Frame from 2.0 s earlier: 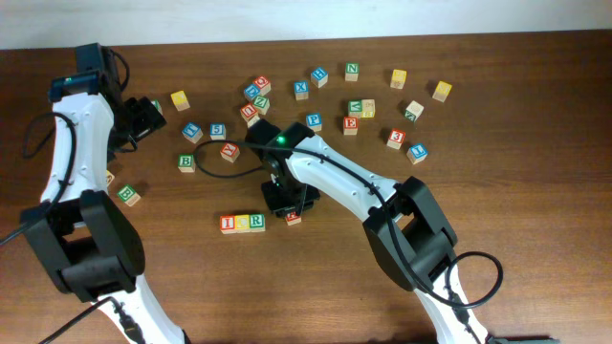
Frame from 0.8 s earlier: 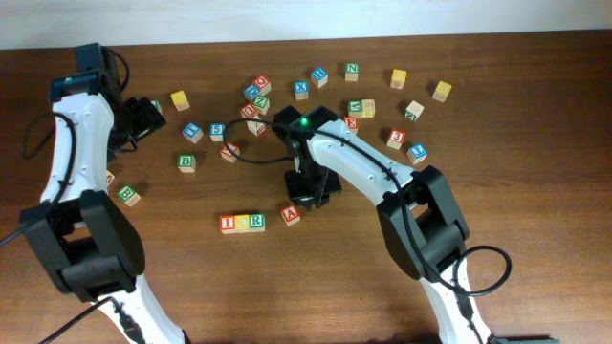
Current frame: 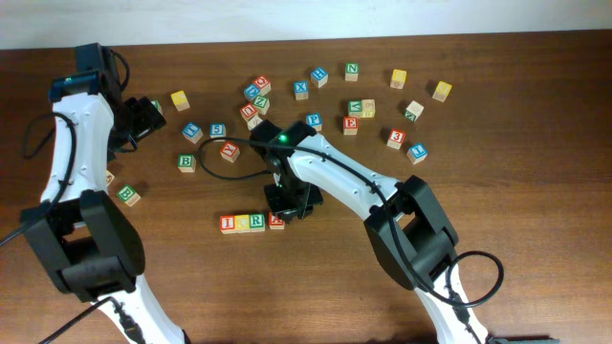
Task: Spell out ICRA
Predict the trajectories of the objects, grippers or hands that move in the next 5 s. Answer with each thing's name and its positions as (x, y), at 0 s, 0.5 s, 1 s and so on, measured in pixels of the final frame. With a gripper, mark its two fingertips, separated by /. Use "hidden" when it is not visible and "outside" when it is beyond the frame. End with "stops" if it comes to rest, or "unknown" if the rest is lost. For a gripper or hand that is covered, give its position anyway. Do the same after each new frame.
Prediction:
robot's right gripper: (286, 221)/(292, 220) (285, 221)/(292, 219) (293, 217)/(300, 215) (290, 218)/(292, 217) (285, 219)/(288, 219) (285, 220)/(288, 219) (281, 222)/(284, 221) (281, 222)/(284, 221) (278, 223)/(284, 222) (283, 225)/(288, 224) (292, 196)/(334, 194)

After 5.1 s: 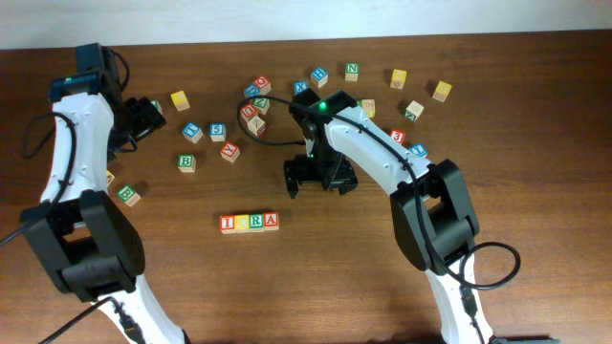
robot's left gripper: (117, 156)/(155, 129) (117, 156)/(155, 129) (117, 156)/(155, 129) (117, 156)/(155, 129) (116, 155)/(155, 128) (78, 130)/(122, 96) (83, 204)/(130, 166) (95, 239)/(142, 201) (103, 242)/(149, 205) (98, 191)/(141, 159) (97, 180)/(144, 154)

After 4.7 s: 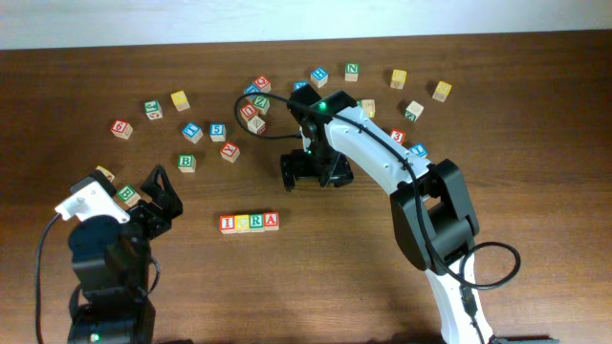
robot's left gripper: (111, 201)/(155, 172) (102, 185)/(148, 161) (108, 200)/(153, 181) (114, 210)/(158, 193) (115, 214)/(159, 199) (112, 215)/(157, 200) (134, 230)/(174, 211) (134, 230)/(174, 211) (137, 229)/(178, 210) (134, 228)/(181, 212) (133, 227)/(183, 214)

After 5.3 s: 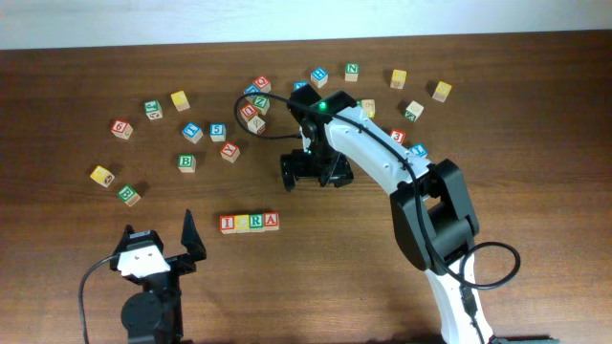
robot's right gripper: (288, 188)/(328, 186) (288, 188)/(328, 186) (288, 188)/(328, 186) (288, 188)/(328, 186) (288, 188)/(328, 186) (288, 188)/(328, 186) (288, 188)/(328, 186) (264, 212)/(305, 203) (286, 148)/(333, 143) (424, 77)/(471, 96) (449, 72)/(496, 95)

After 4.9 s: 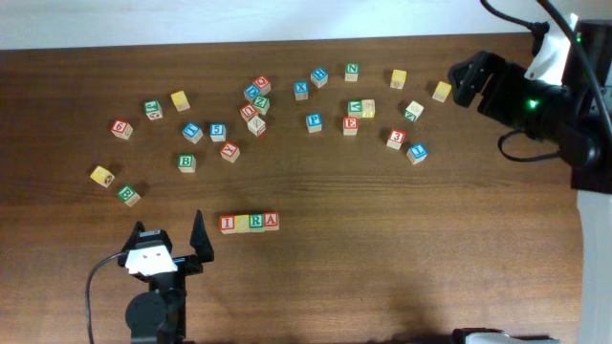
robot's right gripper: (451, 73)/(498, 95) (456, 75)/(505, 97) (480, 105)/(533, 122) (444, 174)/(490, 192) (427, 174)/(471, 195) (426, 207)/(470, 227) (425, 227)/(468, 246) (419, 243)/(461, 263) (417, 237)/(456, 251) (423, 219)/(462, 226) (431, 209)/(471, 212)

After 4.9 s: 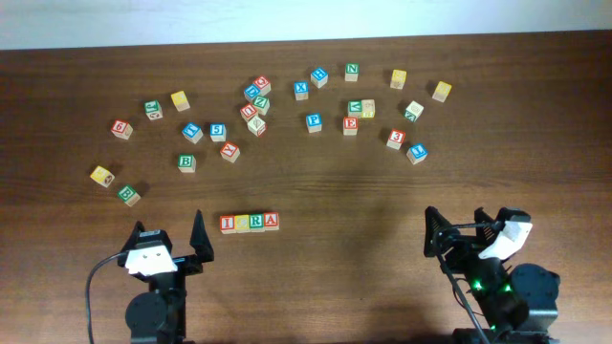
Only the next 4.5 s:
robot's right gripper: (430, 209)/(470, 213) (436, 209)/(477, 207) (451, 200)/(498, 189) (432, 202)/(472, 196) (424, 208)/(462, 206) (424, 208)/(463, 206) (421, 209)/(459, 206) (421, 209)/(459, 206) (428, 207)/(471, 206) (426, 210)/(477, 202)

